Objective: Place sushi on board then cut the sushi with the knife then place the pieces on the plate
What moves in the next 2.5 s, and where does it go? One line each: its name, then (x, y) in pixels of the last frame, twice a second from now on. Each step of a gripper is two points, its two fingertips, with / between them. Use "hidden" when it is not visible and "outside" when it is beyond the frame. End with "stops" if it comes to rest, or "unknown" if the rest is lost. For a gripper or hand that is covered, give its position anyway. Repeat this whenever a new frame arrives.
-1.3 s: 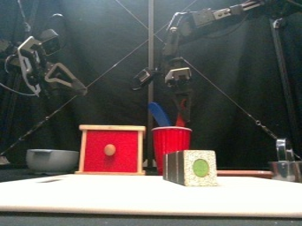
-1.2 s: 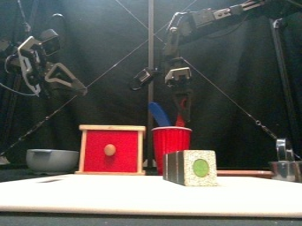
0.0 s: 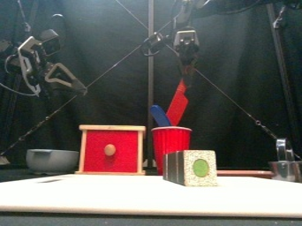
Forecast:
red plastic knife: (178, 102) (188, 67) (198, 49) (195, 60) (189, 79) (186, 90)
robot's left gripper: (78, 88)/(78, 83) (80, 79)/(80, 74) (87, 38)/(83, 29) (107, 68)/(101, 44) (136, 69)/(132, 47) (136, 92)/(138, 76)
robot's right gripper: (184, 80)/(184, 81) (201, 42)/(201, 43) (225, 25)/(224, 28) (234, 47)/(232, 50) (221, 75)/(219, 77) (216, 76)/(215, 78)

